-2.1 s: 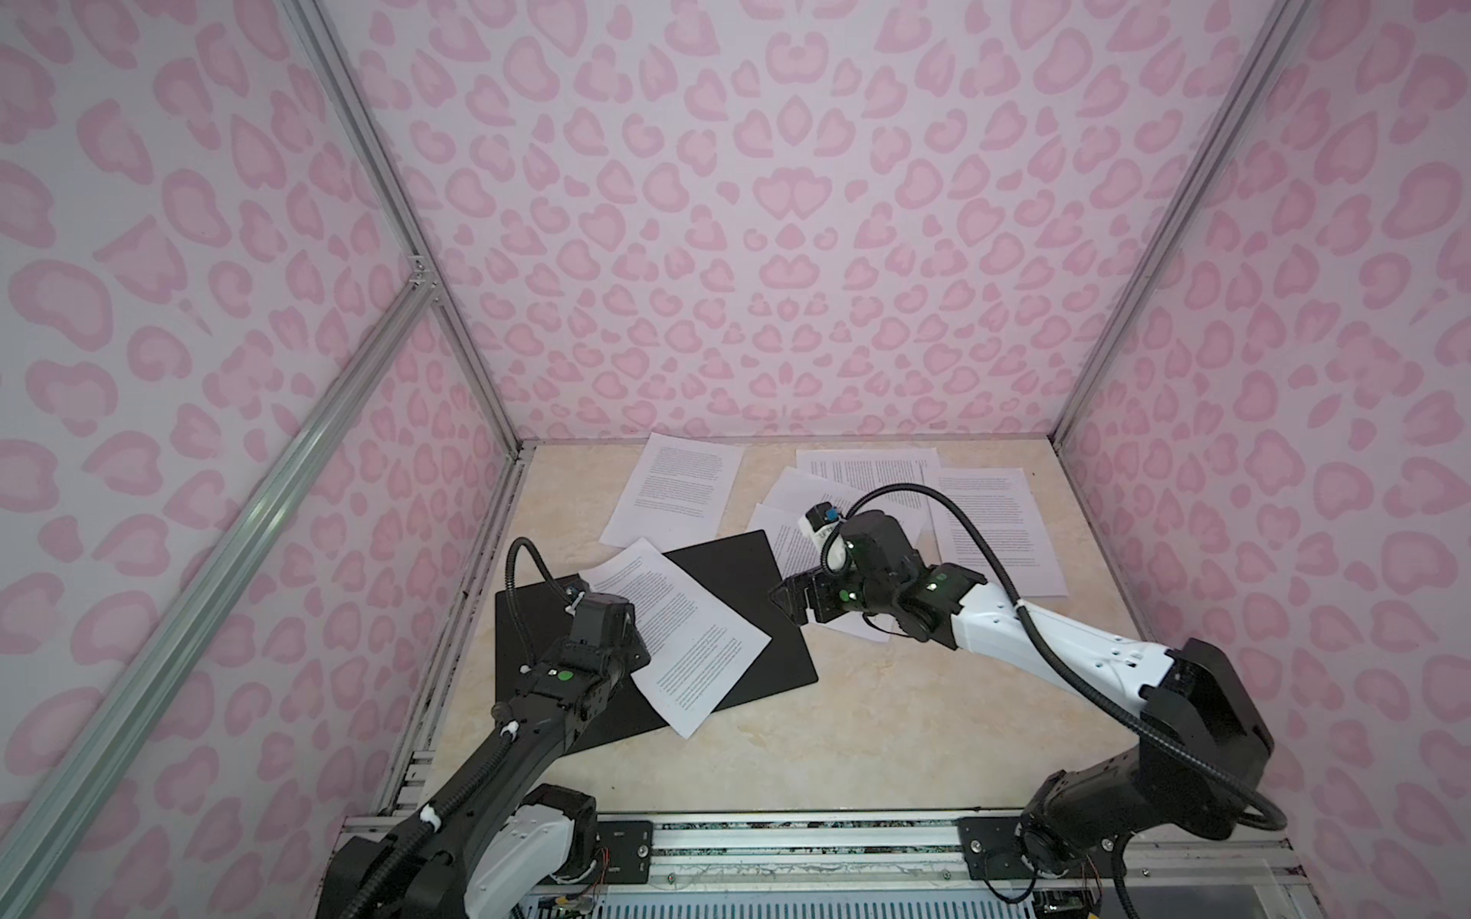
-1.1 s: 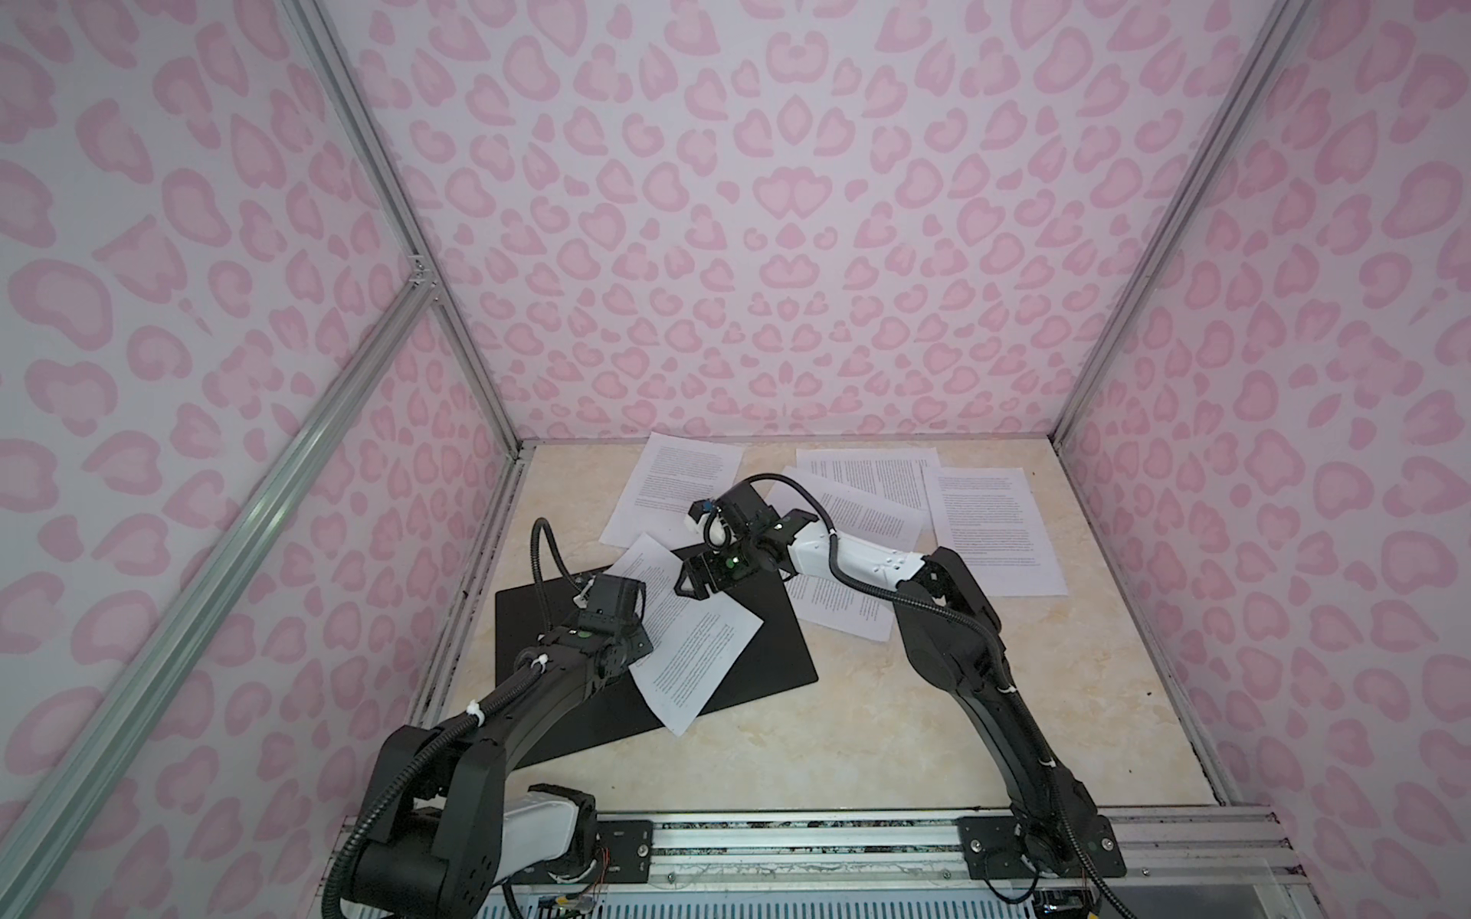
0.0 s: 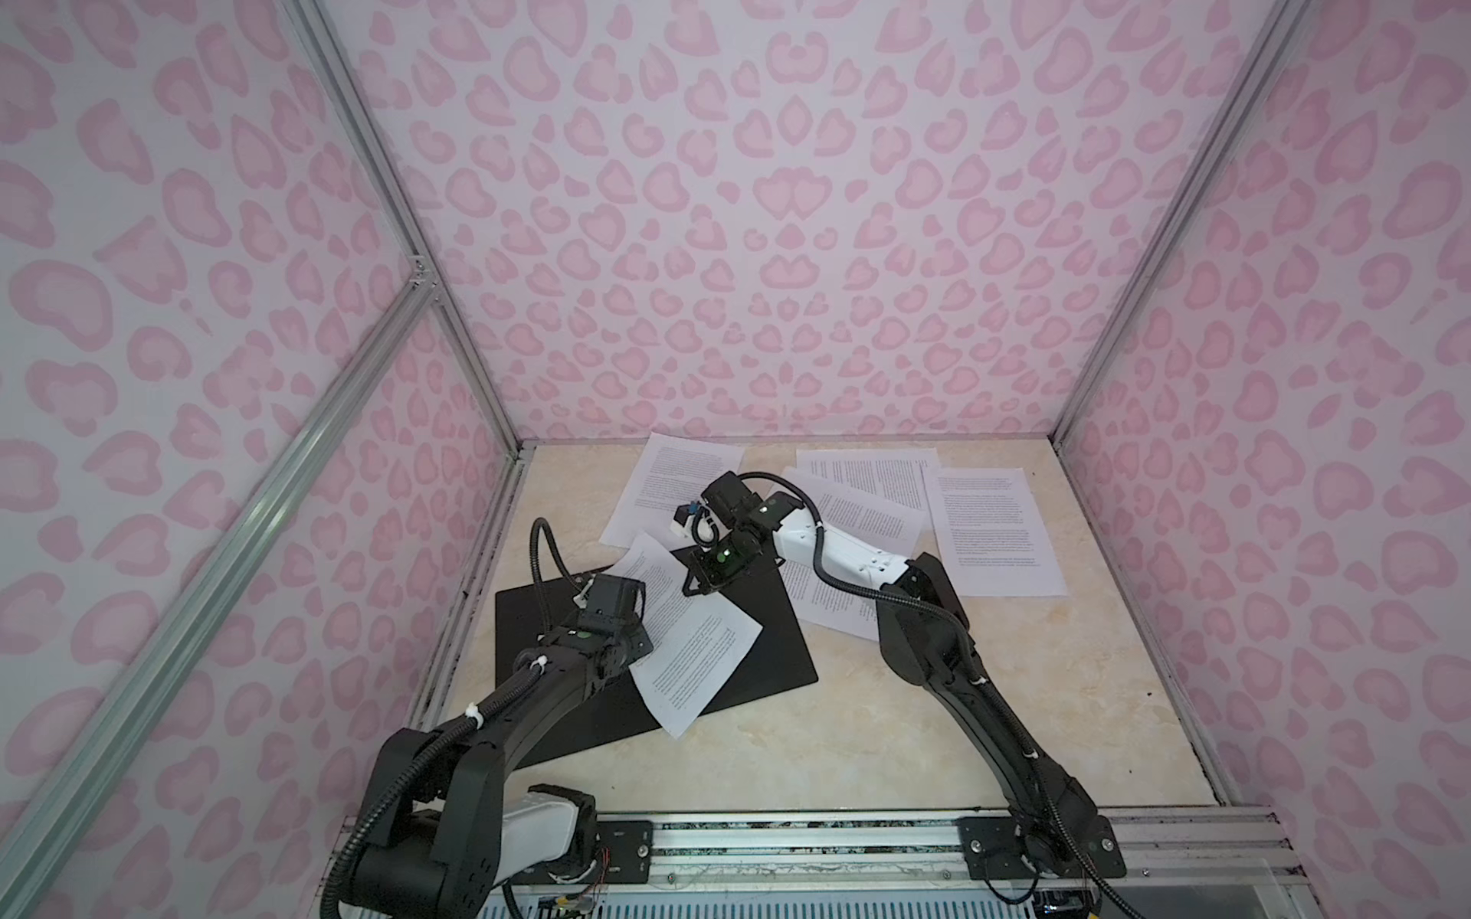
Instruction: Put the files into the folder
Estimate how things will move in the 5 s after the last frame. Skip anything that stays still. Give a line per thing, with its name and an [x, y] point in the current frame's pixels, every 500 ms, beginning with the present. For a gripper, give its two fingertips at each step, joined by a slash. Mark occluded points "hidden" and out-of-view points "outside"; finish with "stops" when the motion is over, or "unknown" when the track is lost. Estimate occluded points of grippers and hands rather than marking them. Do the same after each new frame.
printed paper sheet: [673, 630] [708, 627] [735, 609] [735, 606] [727, 613] stops
robot's left gripper: [620, 642]/[622, 641] [609, 636]/[660, 610] [644, 614]/[689, 610] [654, 616]/[698, 613] stops
robot's right gripper: [684, 593]/[685, 592] [723, 587]/[724, 587] [772, 579]/[774, 579] [753, 579]/[754, 579] [752, 588]/[753, 588] [748, 590]/[750, 591] [747, 592]/[751, 593] [746, 595]/[766, 601] [792, 588]/[827, 594] [863, 610]/[895, 624] [858, 604]/[883, 622]

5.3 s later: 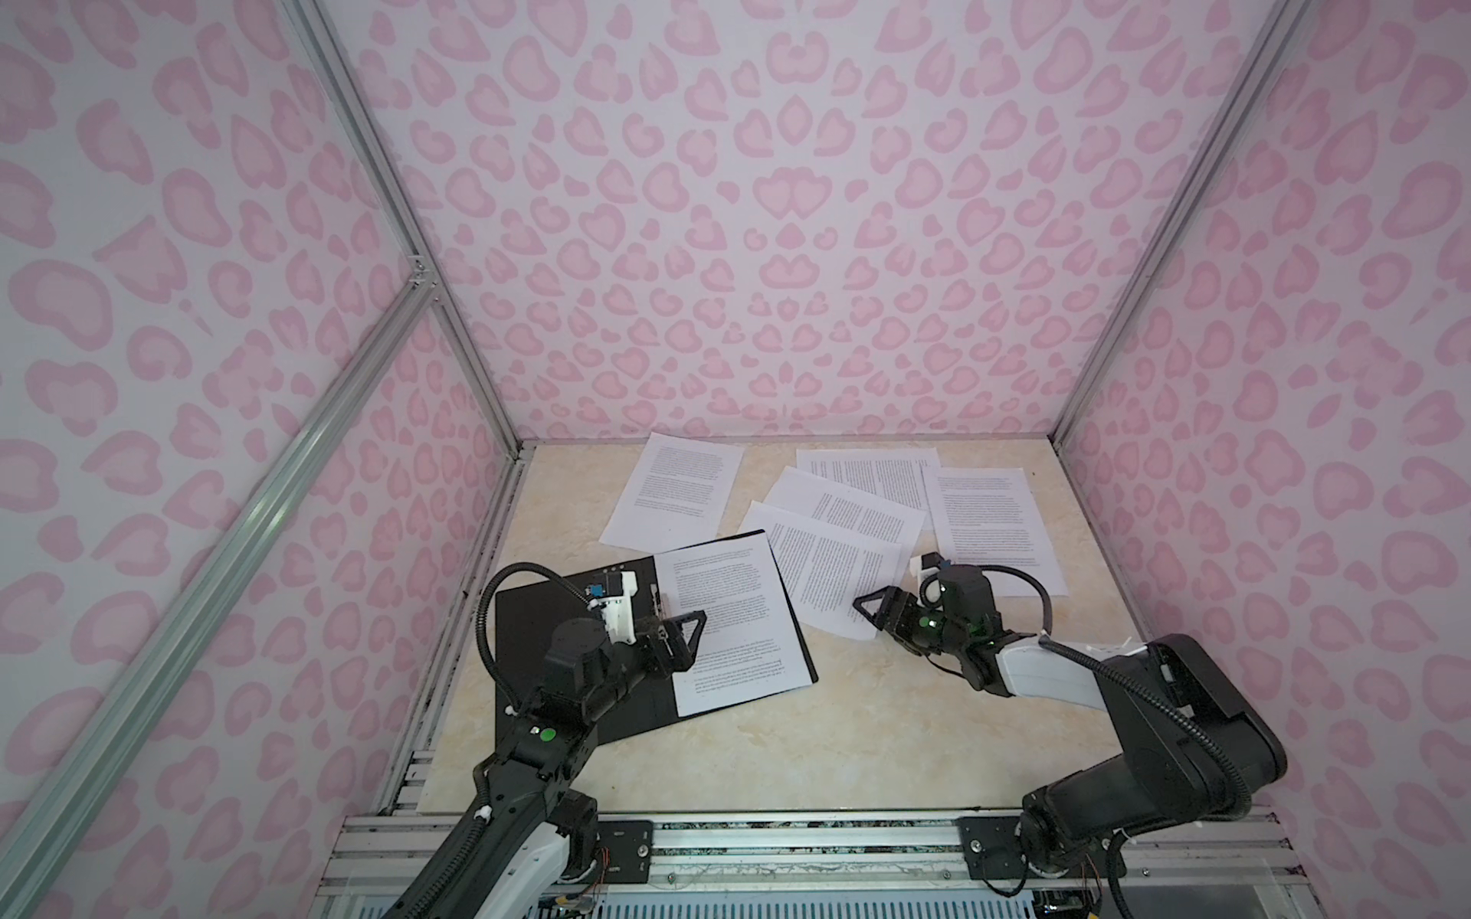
printed paper sheet: [827, 570] [822, 571] [821, 572] [817, 569] [812, 565] [802, 562] [789, 559] [779, 553] stops
robot's right gripper: [855, 603]/[879, 621] [853, 609]/[877, 626] [852, 614]/[878, 633] [847, 612]/[873, 633] [834, 586]/[854, 604] [840, 604]/[857, 627] [842, 602]/[849, 618] [828, 585]/[838, 602] [823, 582]/[840, 598] [849, 522]/[876, 537] [834, 517]/[861, 526]

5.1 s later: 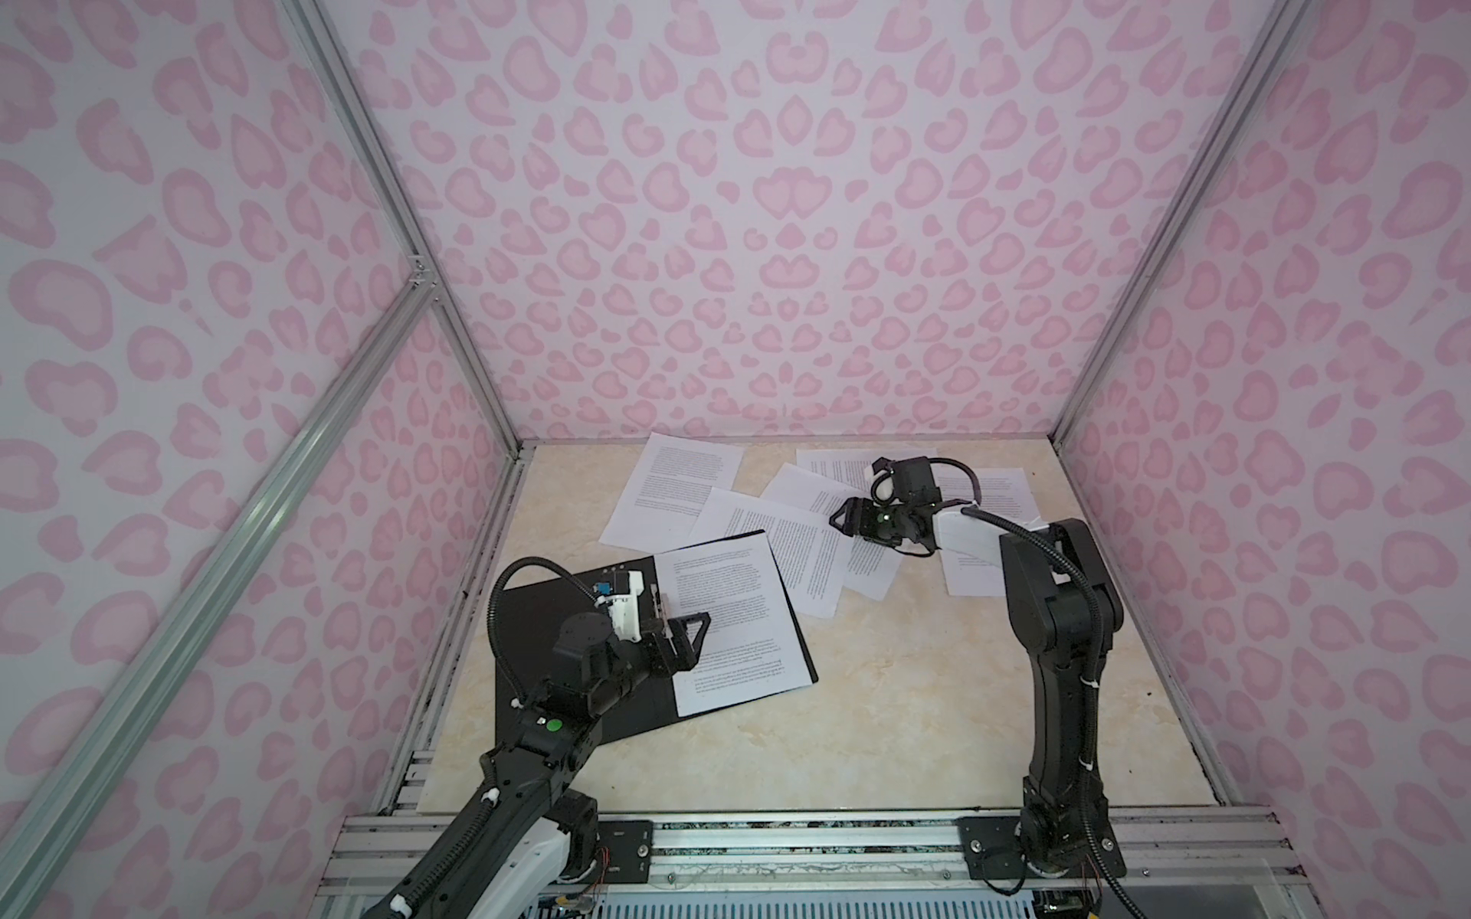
printed paper sheet: [772, 551] [768, 554] [765, 554] [774, 542] [798, 529] [815, 550] [806, 577] [765, 588] [749, 591] [753, 589] [752, 563]
robot's left gripper: [664, 621]/[708, 617] [663, 620]/[708, 616] [663, 619]/[707, 616] [664, 618]/[707, 615] [680, 593]/[721, 597] [737, 506]/[786, 531] [742, 525]/[772, 584] [737, 549]/[755, 612] [752, 563]/[761, 610] [766, 584]/[768, 596] [774, 551]/[775, 553]
robot's right gripper: [830, 521]/[857, 529] [822, 529]/[844, 536] [814, 529]/[832, 535] [826, 526]/[827, 527] [828, 490]/[829, 489] [844, 544]/[846, 543] [834, 592]/[836, 590] [801, 622]/[802, 619] [798, 630]/[799, 627] [798, 628]/[799, 625] [830, 586]/[882, 545]

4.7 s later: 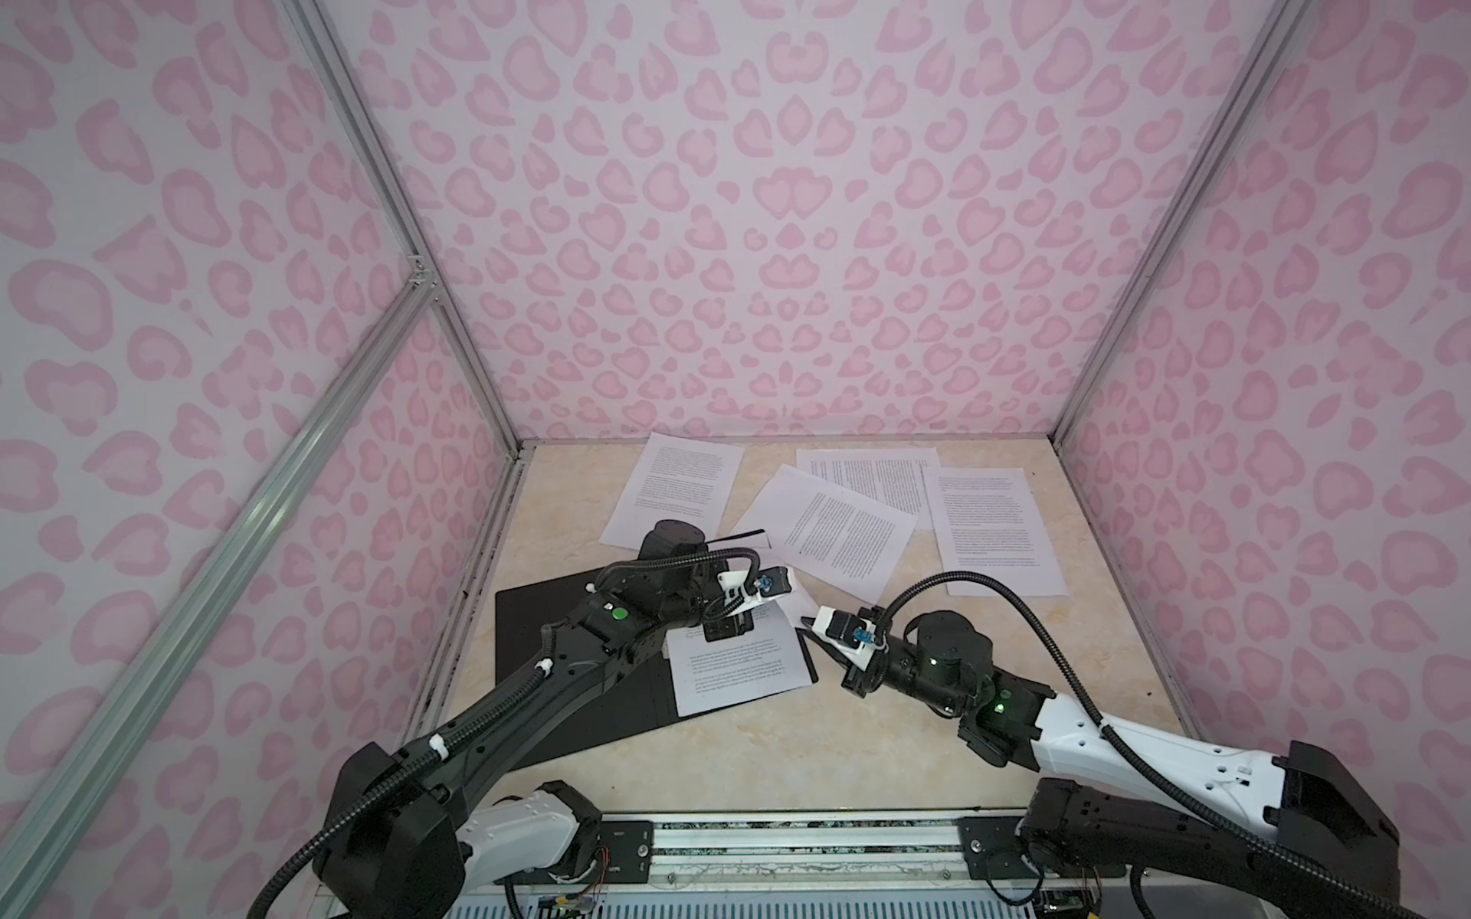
printed paper sheet: [754, 588] [751, 543] [730, 548] [691, 616] [691, 619] [697, 626] [686, 631] [679, 634] [677, 634] [678, 630] [691, 603]
robot's left gripper: [771, 588]/[771, 590] [764, 516]/[765, 517] [670, 560]/[672, 560] [625, 617]/[627, 616] [618, 619]/[620, 619] [617, 603]/[619, 603] [608, 608]/[610, 608] [608, 612]/[609, 612] [608, 612]/[610, 613] [608, 611]/[610, 612] [591, 599]/[611, 597]
robot's right gripper: [799, 627]/[803, 617] [872, 552]/[927, 532] [859, 553]/[910, 545] [799, 590]/[839, 575] [772, 611]/[809, 594] [750, 606]/[786, 587] [723, 582]/[759, 567] [701, 585]/[729, 575] [694, 589]/[706, 586] [690, 591]/[694, 590] [705, 580]/[706, 580]

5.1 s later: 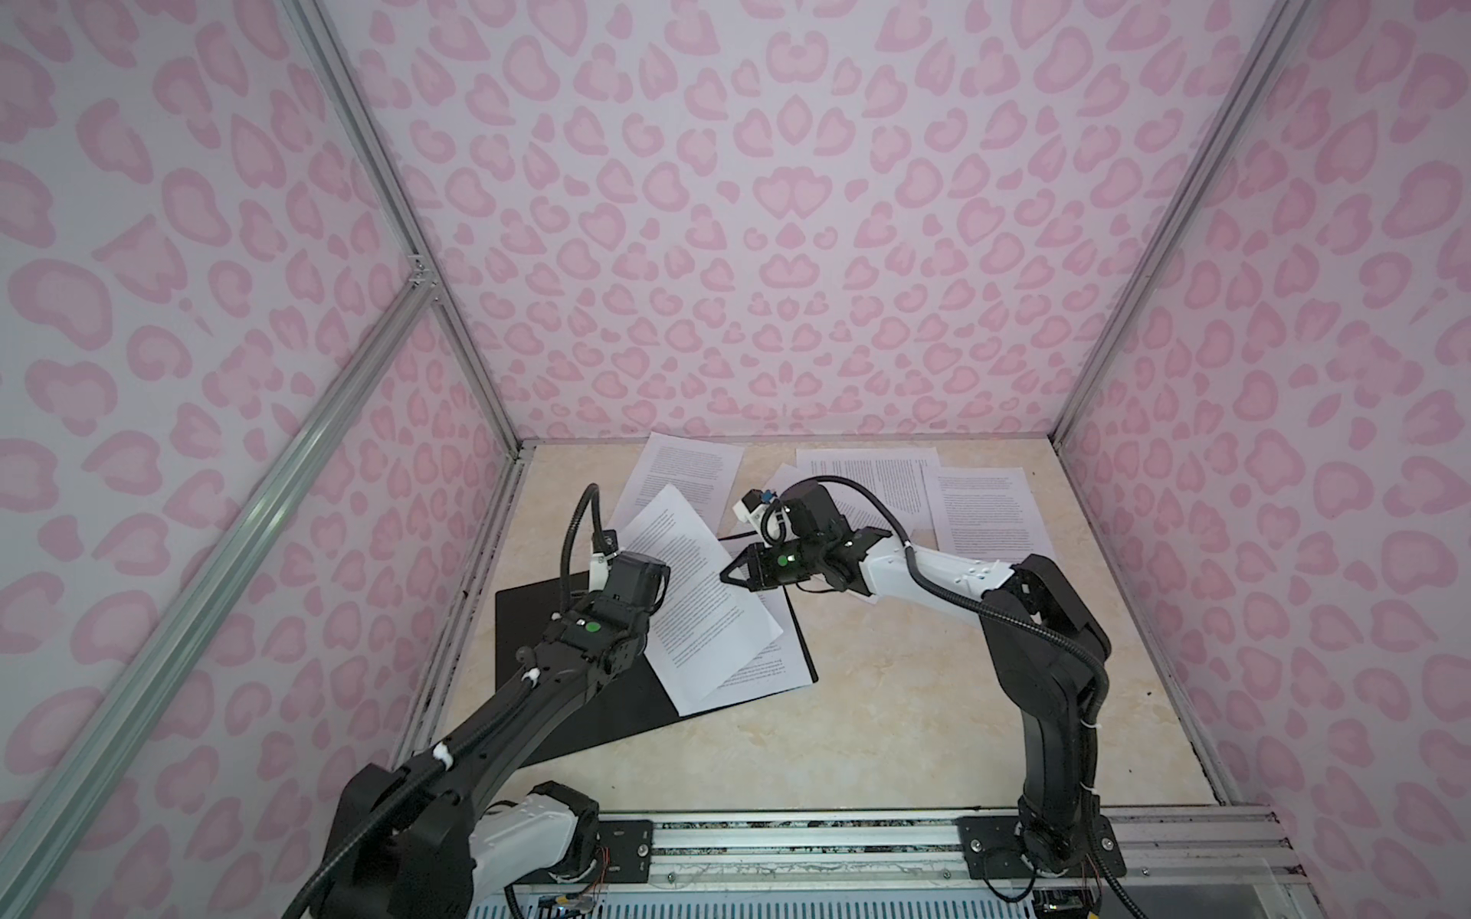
printed paper sheet: [694, 597] [733, 602] [743, 611] [731, 620] stops
robot's left gripper: [579, 600]/[623, 595] [650, 596]/[707, 600] [662, 591]/[713, 600] [673, 592]/[724, 601] [674, 593]/[725, 601] [675, 594]/[726, 601] [676, 593]/[727, 601] [658, 599]/[710, 591] [637, 636]/[681, 608] stops
robot's right gripper: [722, 576]/[723, 576] [793, 596]/[794, 596] [772, 601]/[773, 601] [767, 606]/[768, 606] [764, 605]/[765, 606] [760, 610]/[761, 610] [764, 598]/[788, 600] [768, 558]/[798, 560] [750, 548]/[778, 551] [741, 548]/[769, 551] [738, 550]/[767, 549]

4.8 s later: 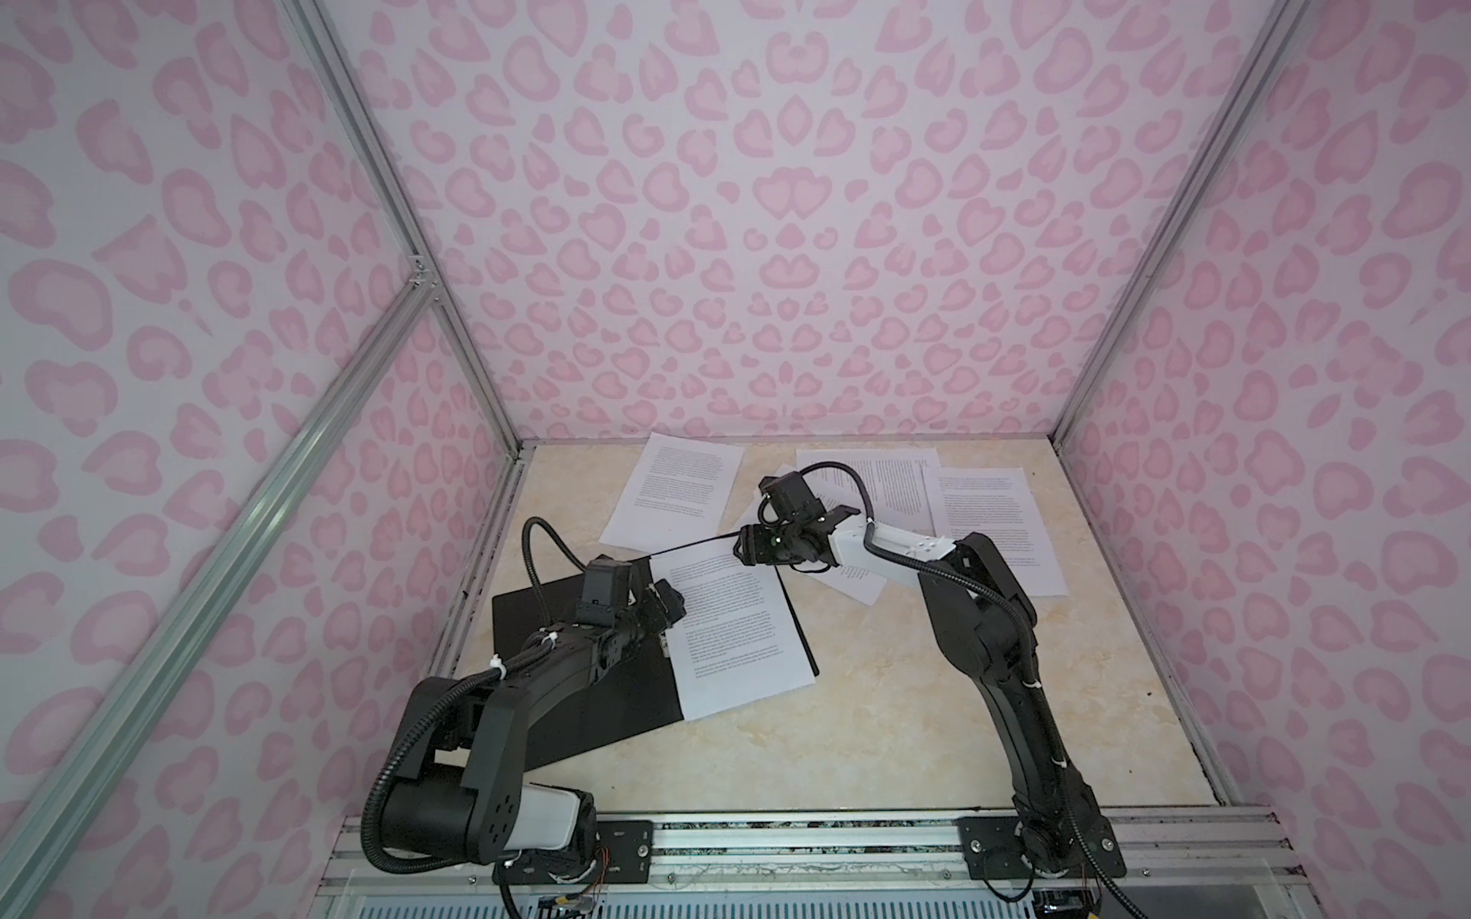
printed paper sheet: [731, 623] [731, 623] [735, 624] [745, 642] [745, 657] stops
printed paper sheet: [827, 531] [827, 531] [836, 548] [854, 573] [857, 586] stops
open black folder: [650, 639] [650, 639] [655, 638] [666, 650] [664, 666] stops
robot's left gripper: [640, 630]/[681, 601] [640, 629]/[682, 599] [646, 627]/[688, 598] [657, 645]/[700, 619] [651, 635]/[700, 614] [653, 656]/[704, 638] [650, 653]/[700, 636] [648, 653]/[699, 635] [648, 652]/[698, 635] [656, 630]/[704, 616] [795, 608]/[843, 609]
robot's right gripper: [736, 550]/[766, 549] [740, 549]/[770, 549] [755, 576]/[785, 577] [773, 611]/[804, 613] [780, 635]/[811, 627] [797, 757]/[804, 753] [806, 756]/[813, 753] [802, 744]/[809, 741] [798, 740]/[805, 737] [835, 658]/[869, 656] [932, 564]/[968, 587]

